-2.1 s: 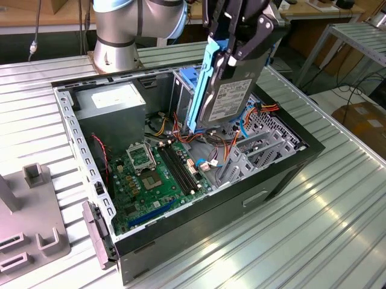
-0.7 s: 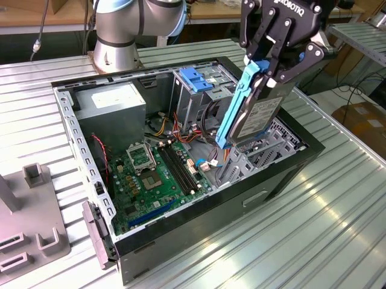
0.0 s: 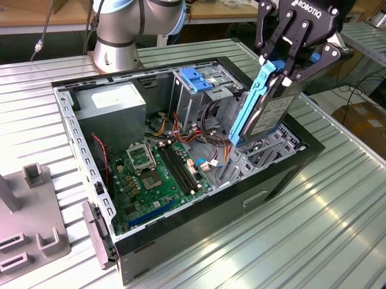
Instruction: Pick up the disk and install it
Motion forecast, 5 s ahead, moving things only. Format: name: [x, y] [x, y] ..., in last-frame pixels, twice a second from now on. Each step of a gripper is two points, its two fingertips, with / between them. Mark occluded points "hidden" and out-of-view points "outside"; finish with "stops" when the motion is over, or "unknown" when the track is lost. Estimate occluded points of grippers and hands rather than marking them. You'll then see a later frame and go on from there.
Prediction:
hard disk in blue caddy: [271, 102] [274, 101] [277, 101] [277, 102] [278, 104] [279, 105] [278, 108] [277, 110] [276, 113] stops
gripper: [261, 82]/[273, 94] [268, 81]/[280, 92] [269, 81]/[281, 92] [271, 82]/[283, 93] [271, 85]/[283, 96] [272, 87]/[284, 97] [271, 88]/[283, 99] [272, 91]/[283, 102] [270, 94]/[281, 105] stops

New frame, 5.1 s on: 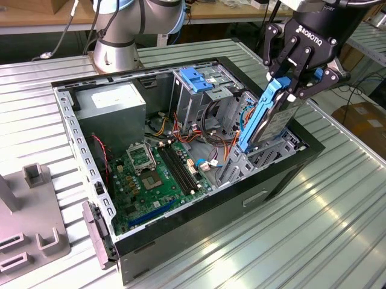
hard disk in blue caddy: [276, 114] [273, 118] [271, 122] [269, 126] [267, 128] [266, 130] [264, 134] [258, 145] [251, 157] [249, 161] [249, 161]
gripper: [270, 95]/[281, 106] [268, 99]/[278, 109] [266, 102]/[276, 113] [262, 106]/[273, 117] [260, 109]/[270, 120] [257, 112]/[267, 123] [257, 113]/[267, 123] [257, 113]/[267, 123] [256, 111]/[268, 125] [256, 111]/[268, 125] [258, 114]/[266, 123]

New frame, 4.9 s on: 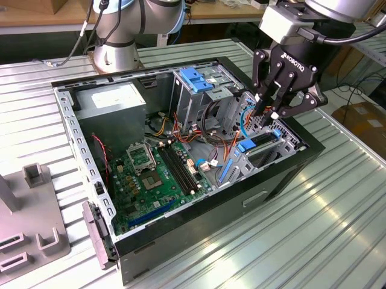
gripper: [257, 112]/[267, 124] [261, 118]/[262, 120] [261, 121]/[261, 121] [265, 122]/[265, 122] [267, 122]/[268, 122] stops

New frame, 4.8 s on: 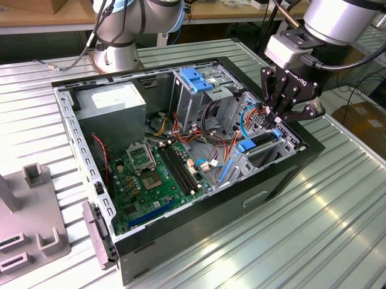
gripper: [269, 124]/[270, 124] [270, 124]/[270, 124] [275, 122]/[275, 122] [277, 121]/[277, 121] [278, 121]/[278, 121] [279, 121]/[279, 121] [279, 120]/[279, 120] [280, 120]/[280, 120] [281, 119]/[281, 120] [283, 119]/[283, 119] [285, 118]/[285, 118]

